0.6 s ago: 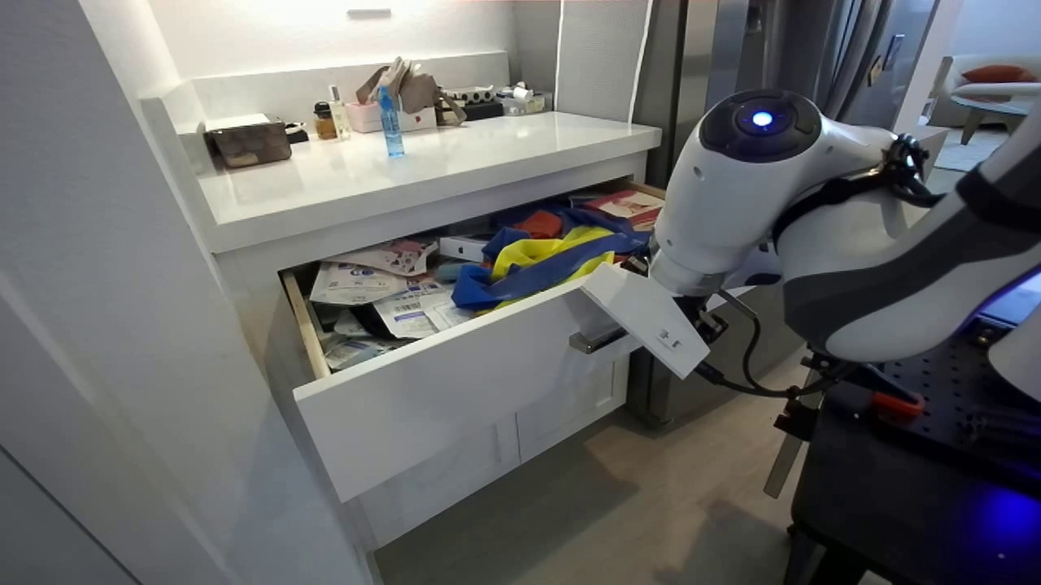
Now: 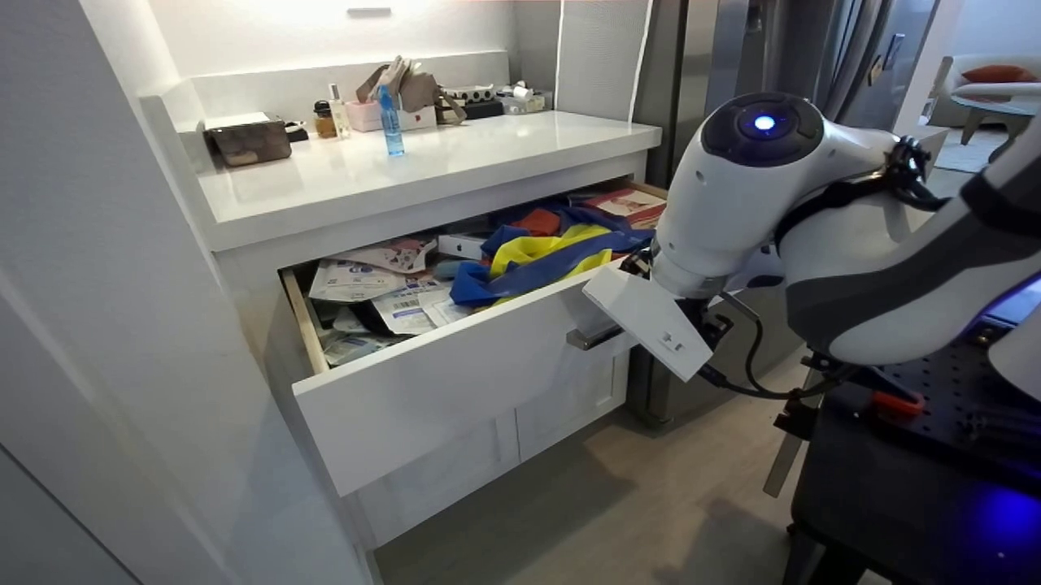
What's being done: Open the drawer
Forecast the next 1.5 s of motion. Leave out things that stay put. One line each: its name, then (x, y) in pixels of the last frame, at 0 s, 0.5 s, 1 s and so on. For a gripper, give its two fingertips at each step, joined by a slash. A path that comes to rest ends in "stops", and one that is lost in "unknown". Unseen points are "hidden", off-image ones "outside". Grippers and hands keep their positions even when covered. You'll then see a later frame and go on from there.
gripper: (682, 344)/(632, 303) (662, 320)/(611, 280) (606, 191)/(543, 140) (575, 45)/outside

